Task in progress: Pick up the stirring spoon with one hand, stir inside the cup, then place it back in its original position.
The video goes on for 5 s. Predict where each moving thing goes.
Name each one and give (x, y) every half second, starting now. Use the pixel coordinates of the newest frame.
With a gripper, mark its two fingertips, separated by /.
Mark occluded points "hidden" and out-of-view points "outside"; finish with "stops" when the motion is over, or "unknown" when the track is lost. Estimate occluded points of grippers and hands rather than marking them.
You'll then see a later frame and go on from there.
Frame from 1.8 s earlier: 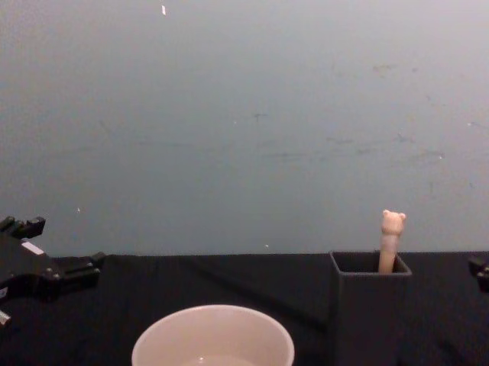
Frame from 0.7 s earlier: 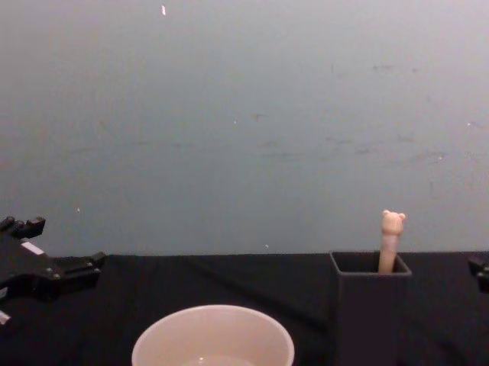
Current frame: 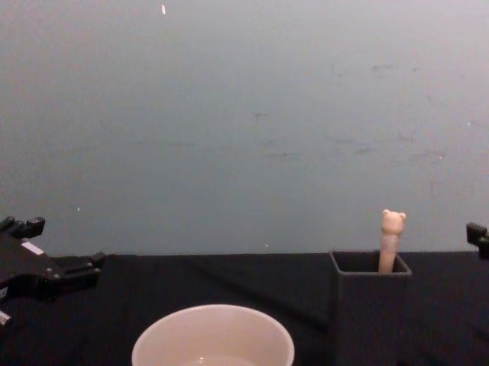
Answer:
spoon with beige bear handle: (381, 291) (381, 291) (381, 291) (381, 291) (381, 291) (381, 291) (381, 291) (382, 291) (386, 289) (386, 286) (386, 276)
robot's right gripper: (474, 232)/outside (452, 234)/outside (404, 247)/(451, 229) (377, 243)/(421, 227) (369, 240)/(413, 225) (368, 243)/(412, 228) (370, 242)/(411, 228) (379, 238)/(402, 230) (388, 236)/(398, 233) (388, 236)/(398, 233) (387, 219)/(396, 216)

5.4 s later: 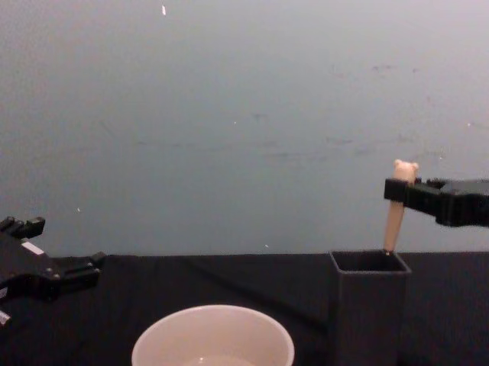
spoon with beige bear handle: (387, 247) (390, 202) (383, 161) (334, 160) (283, 200) (259, 256) (246, 301) (224, 327) (202, 326) (210, 303) (228, 300)
robot's right gripper: (392, 189)/(402, 186) (405, 143)/(414, 142) (398, 93)/(407, 93) (346, 92)/(355, 91) (283, 129)/(293, 126) (254, 196)/(264, 189) (241, 240)/(250, 231) (216, 266)/(225, 255) (182, 269)/(192, 259) (199, 239)/(209, 231) (232, 242)/(242, 233)

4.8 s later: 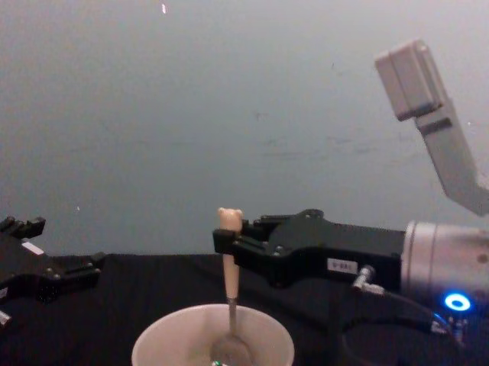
spoon with beige bear handle: (231, 294) (224, 309) (216, 324) (214, 306) (222, 307) (235, 326) (217, 343) (202, 316) (233, 299) (241, 325) (222, 312)
robot's right gripper: (221, 238)/(231, 230) (238, 255)/(247, 245) (210, 265)/(220, 254) (192, 249)/(203, 240) (227, 233)/(237, 226) (243, 256)/(252, 248) (209, 283)/(220, 272) (194, 256)/(204, 248) (223, 243)/(233, 236) (236, 273)/(245, 263) (216, 265)/(226, 255)

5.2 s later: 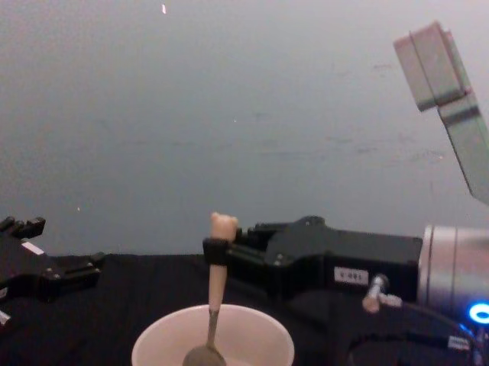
spoon with beige bear handle: (214, 307) (225, 283) (246, 253) (291, 205) (347, 153) (384, 155) (389, 191) (382, 232) (379, 261) (379, 280) (378, 295)
robot's right gripper: (211, 251)/(222, 242) (222, 225)/(232, 218) (248, 199)/(258, 194) (279, 137)/(289, 134) (359, 70)/(367, 71) (407, 87)/(415, 87) (400, 132)/(408, 130) (388, 171)/(397, 169) (382, 209)/(390, 206) (379, 232)/(388, 230) (379, 244)/(388, 241)

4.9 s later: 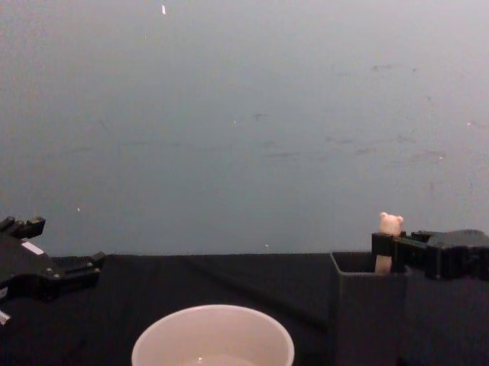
robot's right gripper: (379, 243)/(388, 240) (379, 243)/(388, 240) (377, 244)/(390, 239) (365, 246)/(396, 235) (363, 246)/(404, 232) (400, 157)/(452, 148) (442, 238)/outside (445, 278)/outside (445, 274)/outside stops

